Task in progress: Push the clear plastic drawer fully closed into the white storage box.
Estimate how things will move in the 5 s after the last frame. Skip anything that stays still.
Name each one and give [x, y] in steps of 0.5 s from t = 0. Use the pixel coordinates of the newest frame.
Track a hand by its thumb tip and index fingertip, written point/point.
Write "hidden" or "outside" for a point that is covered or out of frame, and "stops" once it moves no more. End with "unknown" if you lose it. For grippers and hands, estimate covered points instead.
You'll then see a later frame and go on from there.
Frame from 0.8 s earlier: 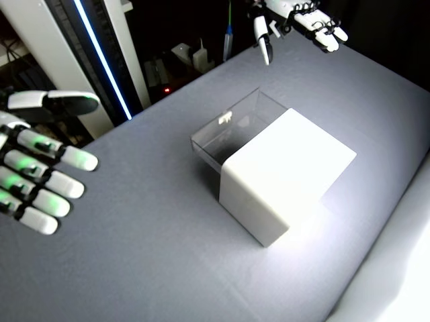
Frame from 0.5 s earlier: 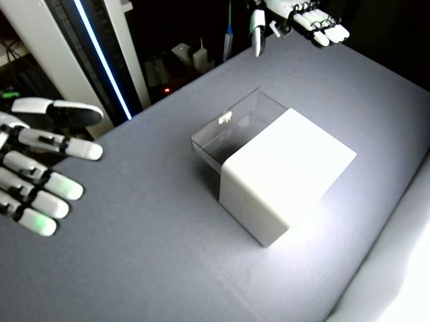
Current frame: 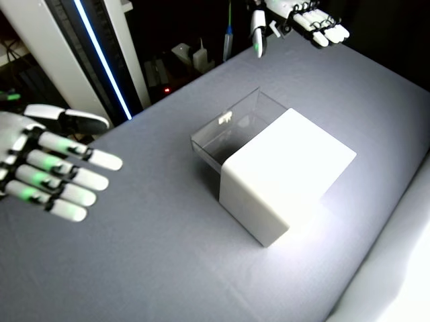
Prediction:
clear plastic drawer: [253, 142] [253, 142] [253, 142] [253, 142] [253, 142] [253, 142] [258, 146] [269, 155] [279, 163] [284, 167] [284, 167]
left robot hand: [108, 125]/[121, 164] [124, 106]/[154, 143] [137, 89]/[178, 109] [147, 82]/[193, 94] [156, 81]/[203, 94] [164, 84]/[211, 98] [169, 92]/[221, 113] [174, 104]/[230, 129] [178, 117]/[235, 144] [177, 118]/[234, 149] [164, 120]/[215, 155]

